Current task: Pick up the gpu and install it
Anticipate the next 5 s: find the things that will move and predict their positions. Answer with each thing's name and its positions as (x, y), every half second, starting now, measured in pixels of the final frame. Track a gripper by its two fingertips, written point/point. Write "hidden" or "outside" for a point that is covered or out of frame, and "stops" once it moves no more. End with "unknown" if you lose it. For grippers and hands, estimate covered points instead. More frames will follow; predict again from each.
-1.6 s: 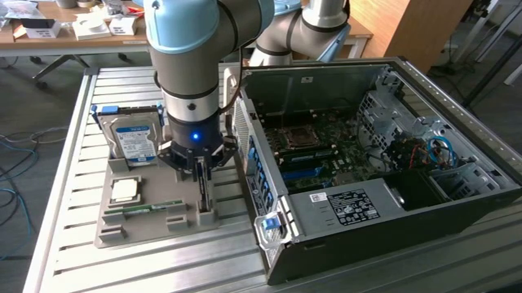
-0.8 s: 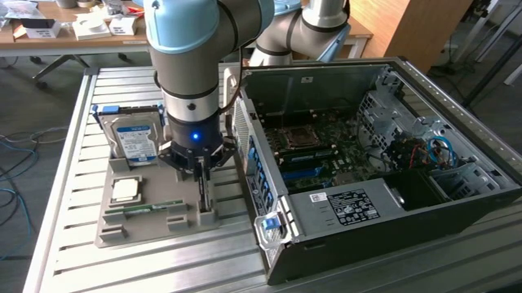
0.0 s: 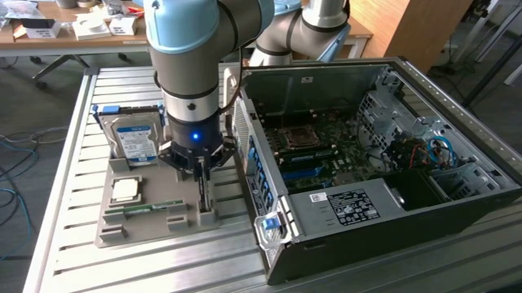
graphics card: (201, 180) (201, 180) (201, 178) (201, 173) (201, 168) (200, 161) (199, 152) (199, 143) (198, 134) (197, 126) (196, 119)
gripper: (209, 176)/(200, 177) (209, 176)/(200, 177) (209, 175)/(200, 176) (208, 171)/(199, 172) (208, 164)/(199, 165) (207, 157)/(198, 158) (206, 148)/(197, 149) (206, 139)/(195, 140) (205, 130)/(194, 131) (204, 120)/(193, 121) (203, 110)/(192, 111)

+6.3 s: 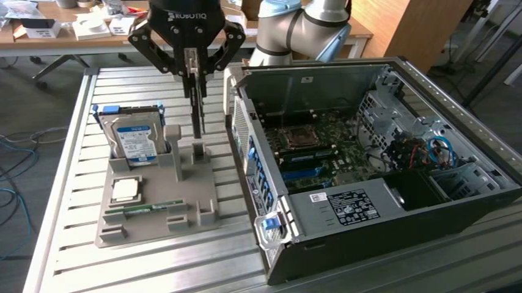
graphics card: (195, 99) (200, 99) (205, 98) (210, 97) (216, 97) (229, 96) (241, 94) (253, 93) (264, 92) (272, 92) (281, 91)
gripper: (202, 95)/(190, 96) (202, 94)/(190, 95) (204, 94)/(192, 95) (213, 93)/(201, 94) (223, 92)/(212, 93) (235, 91)/(223, 92) (245, 90)/(234, 91) (256, 89)/(245, 90) (267, 88)/(256, 88) (276, 87)/(266, 87) (285, 86)/(275, 86)

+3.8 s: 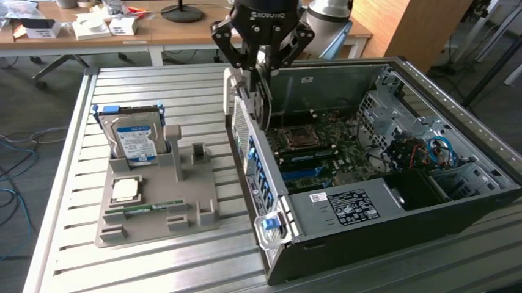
graphics card: (260, 93) (269, 92) (278, 91) (286, 90) (296, 90) (306, 89) (315, 88) (324, 88) (327, 87) (330, 87) (334, 87)
gripper: (262, 88)/(252, 89) (273, 87)/(262, 88) (282, 86)/(272, 87) (290, 85)/(280, 86) (298, 84)/(288, 85) (308, 83)/(298, 83) (317, 81)/(307, 82) (326, 80)/(317, 80) (332, 79)/(323, 79) (333, 79)/(323, 79) (337, 78)/(328, 79)

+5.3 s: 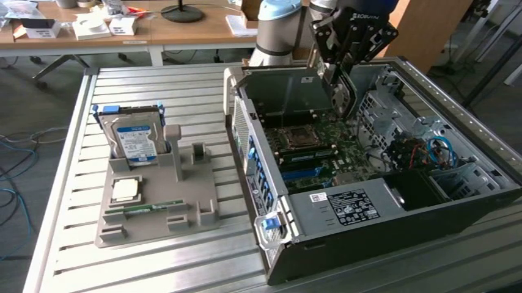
graphics card: (337, 86) (338, 86) (340, 85) (343, 83) (346, 82) (348, 82) (350, 81) stops
gripper: (340, 78)/(331, 79) (341, 78)/(332, 78) (344, 78)/(335, 78) (348, 77)/(340, 78) (353, 77)/(344, 78) (354, 77)/(345, 77) (357, 77)/(348, 77) (360, 76)/(352, 77) stops

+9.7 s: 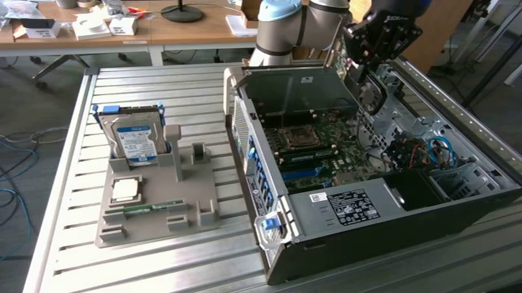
graphics card: (357, 80) (356, 80) (355, 79) (353, 79) (351, 79) (350, 79) (349, 80) (348, 81) stops

